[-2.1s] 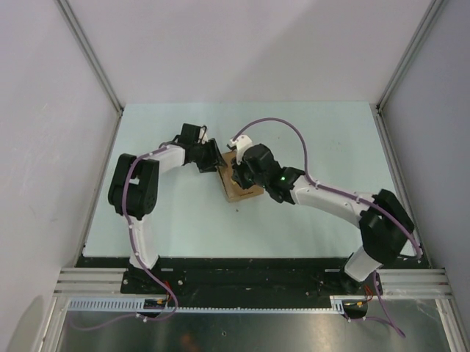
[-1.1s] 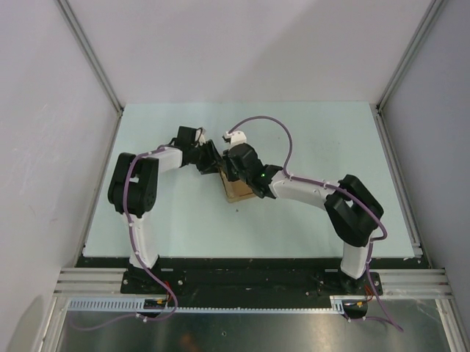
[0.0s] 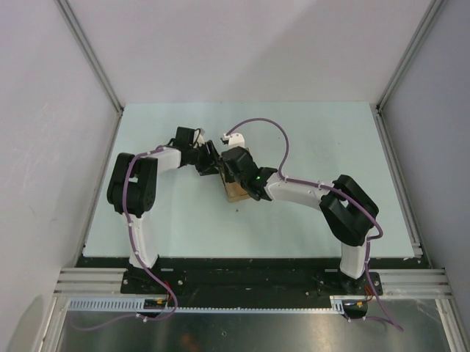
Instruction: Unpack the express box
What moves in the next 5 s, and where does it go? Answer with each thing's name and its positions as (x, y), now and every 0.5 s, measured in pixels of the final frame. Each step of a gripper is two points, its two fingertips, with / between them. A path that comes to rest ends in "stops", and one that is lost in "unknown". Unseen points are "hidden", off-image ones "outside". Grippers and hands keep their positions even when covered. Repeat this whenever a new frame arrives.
robot's right gripper: (225, 168)/(227, 168) (225, 168)/(227, 167) (225, 168)/(227, 168) (225, 170)/(227, 170) (225, 177)/(227, 176) (227, 187)/(228, 186) (232, 197)/(233, 196) (231, 179)/(233, 178) (226, 179)/(227, 178) stops

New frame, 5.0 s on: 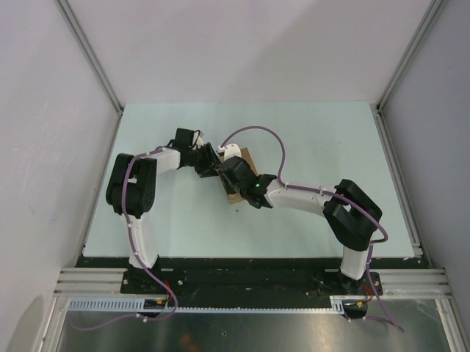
brown cardboard box: (240, 176) (240, 176) (240, 176) (240, 176) (240, 176) (240, 176) (239, 177) (237, 181) (242, 186) (241, 187) (240, 196)
yellow utility knife: hidden hidden hidden hidden hidden hidden (268, 181) (274, 166) (286, 160) (279, 188) (274, 195)
robot's left gripper: (217, 174)/(225, 169) (218, 175)/(224, 171) (219, 175)/(224, 171) (218, 176)/(225, 171) (205, 171)/(221, 164) (209, 148)/(225, 144) (216, 162)/(228, 158) (212, 195)/(224, 192) (210, 189)/(229, 189) (220, 172)/(237, 174) (223, 188)/(233, 186)
robot's right gripper: (227, 181)/(228, 180) (228, 190)/(230, 190) (230, 194)/(231, 194) (237, 196)/(238, 196) (257, 202)/(259, 202) (267, 185)/(269, 185) (266, 183)/(267, 183) (269, 163)/(271, 163) (286, 153)/(287, 153) (276, 190)/(277, 190) (271, 194)/(273, 194)

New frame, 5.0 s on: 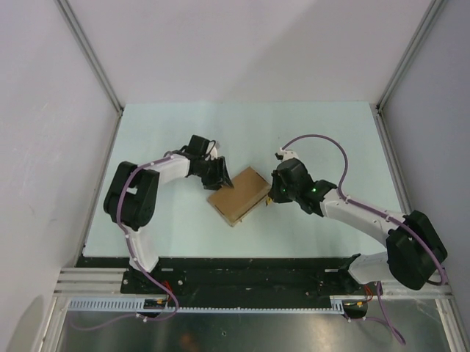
brown cardboard box: (239, 197) (243, 202) (242, 198) (241, 197) (234, 195) (221, 192) (234, 199) (234, 199) (234, 199) (234, 199) (225, 197)
yellow utility knife: (273, 195) (274, 192) (267, 173) (271, 169) (275, 168) (270, 170) (255, 178) (254, 178) (254, 178) (256, 175) (253, 176)
robot's left gripper: (223, 190)/(232, 187) (223, 204)/(235, 194) (215, 195)/(227, 189) (221, 191)/(224, 190) (218, 191)/(218, 191) (215, 195)/(215, 195) (213, 196)/(213, 196) (208, 191)/(214, 188) (215, 196)/(215, 196) stops
robot's right gripper: (271, 194)/(273, 194) (273, 189)/(274, 189) (265, 171)/(266, 171) (271, 167)/(273, 167) (275, 163)/(276, 163) (270, 164)/(271, 164) (252, 176)/(253, 176) (252, 174)/(253, 174) (252, 174)/(254, 174) (255, 171)/(257, 171) (256, 171)/(257, 171)

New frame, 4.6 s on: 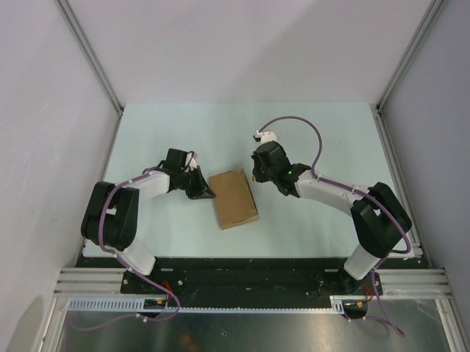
brown cardboard box: (234, 199) (223, 197) (215, 196) (213, 196) (210, 197) (211, 196) (208, 195) (208, 192) (214, 188) (218, 185) (222, 180)
yellow utility knife: (257, 175) (251, 177) (243, 180) (234, 184) (238, 182) (241, 179) hidden hidden hidden hidden (244, 173)
robot's left gripper: (213, 196)/(213, 196) (210, 197)/(210, 197) (205, 206)/(205, 206) (200, 205)/(202, 205) (172, 175)/(181, 170) (182, 138)/(195, 133) (216, 148)/(228, 149) (221, 158)/(232, 160) (221, 156)/(232, 157) (221, 156)/(232, 158) (221, 160)/(232, 162)
robot's right gripper: (255, 171)/(257, 171) (255, 172)/(257, 171) (238, 179)/(240, 179) (231, 181)/(232, 180) (238, 178)/(240, 177) (229, 187)/(231, 186) (206, 215)/(207, 213) (206, 211)/(207, 209) (216, 201)/(217, 200) (222, 193)/(223, 192) (244, 182)/(245, 181)

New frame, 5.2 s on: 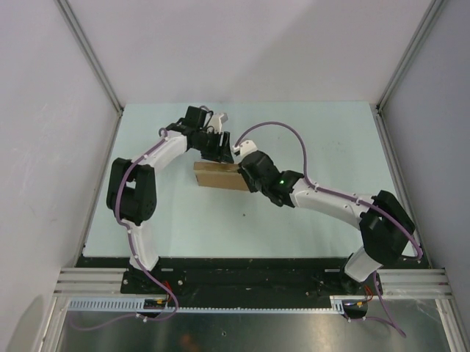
brown cardboard box: (224, 177) (226, 179) (226, 180) (226, 180) (226, 180) (228, 181) (228, 183) (229, 189) stops
yellow utility knife: (244, 173) (253, 170) (254, 170) (255, 170) (266, 163) (283, 160) (280, 168) (281, 167) (277, 171) (275, 173) (274, 173)
robot's left gripper: (222, 161)/(233, 162) (222, 163)/(234, 165) (219, 150)/(235, 153) (228, 158)/(242, 164) (235, 164)/(247, 172) (242, 165)/(249, 172) (243, 167)/(248, 173) (245, 183)/(249, 190) stops
robot's right gripper: (250, 177)/(251, 176) (253, 168)/(255, 168) (252, 168)/(253, 168) (254, 167)/(255, 166) (262, 161)/(264, 161) (282, 157)/(283, 157) (280, 165)/(282, 165) (289, 158)/(290, 158) (275, 172)/(276, 172) (275, 166)/(276, 166) (274, 167)/(275, 167)

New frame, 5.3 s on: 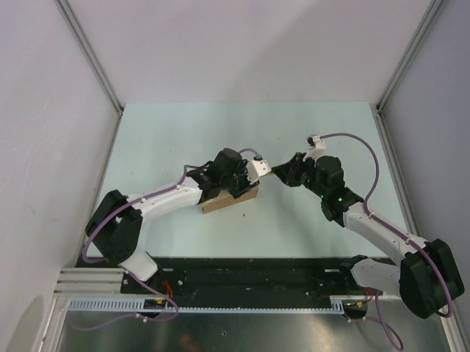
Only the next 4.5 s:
robot's right gripper: (274, 168)/(275, 168) (273, 169)/(274, 169) (272, 169)/(273, 169) (269, 168)/(270, 168) (270, 170)/(271, 170) (271, 174)/(272, 173) (281, 178)/(282, 178) (274, 170)/(275, 170) (273, 165)/(274, 165) (272, 166)/(273, 166)

